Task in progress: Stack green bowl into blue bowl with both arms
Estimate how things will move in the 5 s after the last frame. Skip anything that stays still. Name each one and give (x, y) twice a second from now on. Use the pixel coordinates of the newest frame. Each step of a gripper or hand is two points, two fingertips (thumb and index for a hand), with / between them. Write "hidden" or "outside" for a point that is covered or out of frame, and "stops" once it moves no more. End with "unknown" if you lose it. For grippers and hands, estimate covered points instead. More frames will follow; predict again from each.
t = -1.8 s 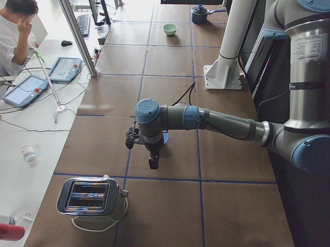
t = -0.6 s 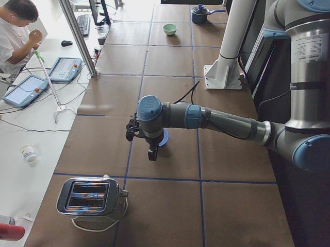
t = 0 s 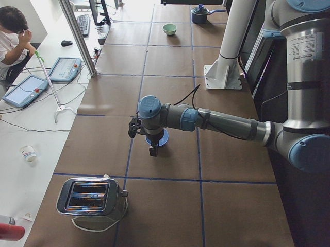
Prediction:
blue bowl: (157, 138) (157, 138) (157, 138) (158, 133) (160, 103) (162, 72) (163, 70) (164, 72) stops
hand on the left: (23, 32)/(27, 30) (19, 31)/(23, 29) (16, 30)/(20, 28) (13, 30)/(17, 28) (14, 30)/(18, 28) (14, 30)/(19, 29) (14, 30)/(18, 29) stops
hand on the right: (30, 53)/(34, 55) (28, 55)/(31, 57) (26, 56)/(29, 58) (24, 58)/(27, 60) stops
robot's left gripper: (156, 154)/(160, 137) (156, 152)/(159, 138) (155, 156)/(157, 142) (158, 143)/(158, 137) (154, 104)/(154, 104) (161, 77)/(160, 77) (167, 75)/(167, 75) (168, 79)/(168, 78) (168, 78)/(166, 72) (166, 69)/(164, 58) (166, 71)/(163, 59)
robot's right gripper: (167, 8)/(166, 4) (167, 9)/(166, 6) (167, 10)/(166, 6) (167, 10)/(166, 6) (166, 9)/(165, 6) (165, 10)/(164, 6) (165, 10)/(164, 6) (165, 10)/(164, 7) (165, 11)/(164, 7) (166, 18)/(165, 14) (167, 26)/(167, 24)

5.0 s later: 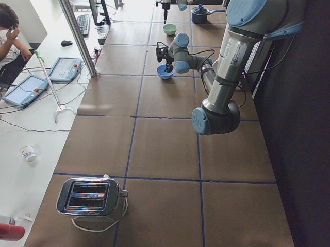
green bowl: (170, 29) (170, 29) (167, 30) (163, 30) hidden hidden hidden hidden hidden hidden (165, 70)
robot's left gripper: (166, 71)/(163, 59) (166, 71)/(163, 59) (163, 72)/(161, 60) (158, 83)/(156, 71) (158, 88)/(156, 75) (158, 89)/(156, 76) (157, 89)/(155, 76) (157, 88)/(155, 75) (157, 89)/(155, 76) (157, 102)/(157, 89) (149, 123)/(154, 111)
robot's right gripper: (166, 26)/(167, 23) (169, 31)/(169, 28) (169, 32)/(169, 32) (165, 35)/(165, 35) (162, 55)/(163, 55) (166, 65)/(166, 65) (166, 66)/(166, 66) (166, 67)/(168, 65) (167, 59)/(171, 57) (162, 39)/(166, 36) (162, 19)/(162, 14)

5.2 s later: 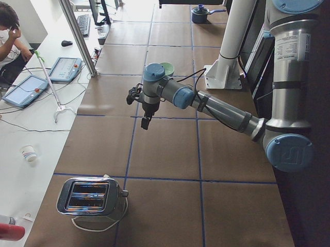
hand on the left: (13, 30)/(18, 27) (14, 30)/(18, 27) (14, 29)/(18, 27) (13, 30)/(17, 28) (12, 30)/(16, 29) (16, 33)/(19, 32) (23, 39)/(26, 38) (21, 38)/(24, 39) (22, 41)/(25, 42) (23, 47)/(27, 49) (24, 57)/(27, 59)
hand on the right: (23, 58)/(27, 61) (23, 58)/(27, 61) (23, 58)/(27, 61) (23, 58)/(27, 61) (23, 58)/(27, 61) (23, 58)/(27, 61) (23, 58)/(27, 61) (23, 58)/(27, 61) (23, 58)/(27, 61) (22, 56)/(26, 59) (18, 53)/(23, 55)
robot's left gripper: (146, 129)/(152, 116) (156, 145)/(160, 128) (160, 155)/(163, 138) (161, 158)/(164, 141) (161, 160)/(165, 143) (161, 165)/(164, 147) (161, 164)/(164, 146) (164, 167)/(166, 149) (169, 171)/(170, 152) (168, 172)/(169, 154) (164, 172)/(165, 153)
robot's right gripper: (162, 11)/(162, 7) (165, 3)/outside (167, 4)/(165, 0) stops

